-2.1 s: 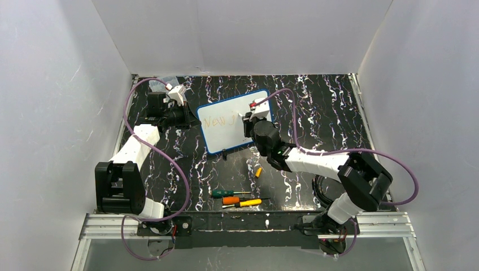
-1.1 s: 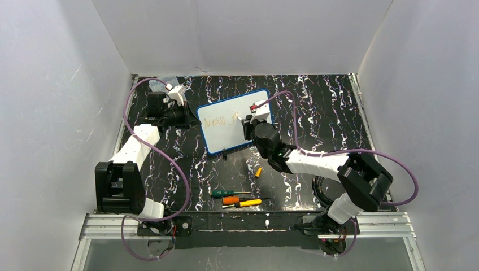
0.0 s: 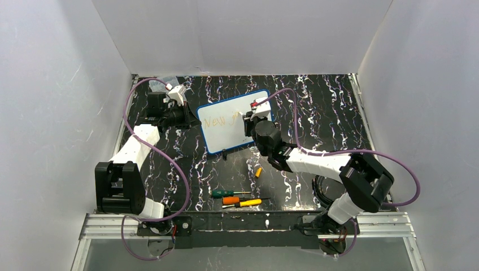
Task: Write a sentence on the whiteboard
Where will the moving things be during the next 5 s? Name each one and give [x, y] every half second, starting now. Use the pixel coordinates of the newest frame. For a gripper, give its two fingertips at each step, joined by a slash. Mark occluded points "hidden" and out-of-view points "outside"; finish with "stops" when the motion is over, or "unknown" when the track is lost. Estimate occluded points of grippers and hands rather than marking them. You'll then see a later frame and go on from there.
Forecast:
white marker with orange tip: [247, 118] [248, 119] [250, 123] [250, 119] [250, 119] [250, 125] [250, 130] [255, 125] [262, 116] [258, 113] [257, 113]
robot's right gripper: [245, 116]/[247, 115] [246, 116]/[248, 116] [248, 121]/[250, 120] [248, 116]/[251, 116] [249, 116]/[251, 115] [250, 126]/[251, 125] [246, 130]/[248, 129] [253, 122]/[255, 121] [259, 114]/[261, 114] [257, 110]/[259, 110] [255, 109]/[257, 109]

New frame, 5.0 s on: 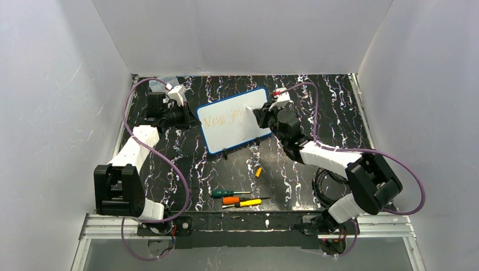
white marker with orange tip: [257, 113] [257, 116] [258, 119] [260, 116] [266, 115] [267, 113] [268, 111] [266, 109] [268, 112] stops
robot's right gripper: [255, 110]/[257, 109] [258, 114]/[260, 114] [255, 117]/[256, 117] [259, 113]/[261, 113] [264, 111]/[266, 111] [266, 110]/[268, 110] [268, 108]/[270, 108] [265, 104]/[267, 104] [267, 112]/[269, 112] [270, 114]/[272, 114] [270, 110]/[272, 110]

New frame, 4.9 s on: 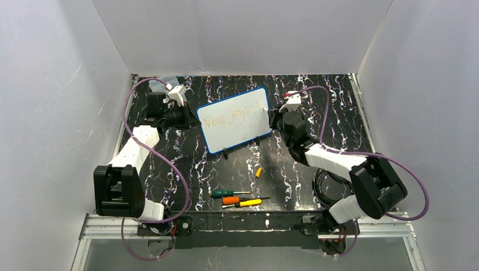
white marker with orange tip: [270, 114] [270, 115] [272, 116] [271, 112] [270, 112] [266, 117] [262, 123] [257, 128] [256, 129] stops
robot's right gripper: [270, 111]/[272, 111] [268, 109]/[270, 109] [271, 113]/[273, 113] [270, 108]/[272, 108] [269, 109]/[271, 109] [269, 109]/[271, 109] [271, 110]/[273, 110] [256, 126]/[257, 125] [254, 127]/[256, 126] stops

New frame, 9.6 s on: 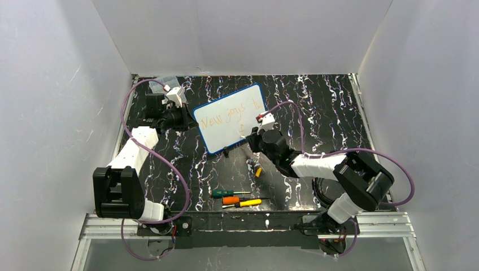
white marker with orange tip: [250, 138] [252, 137] [253, 135] [254, 134] stops
robot's right gripper: [248, 137]/[249, 136] [252, 129]/[254, 129] [253, 131]/[255, 130] [253, 131]/[255, 131] [254, 133]/[256, 132] [253, 128]/[255, 128] stops

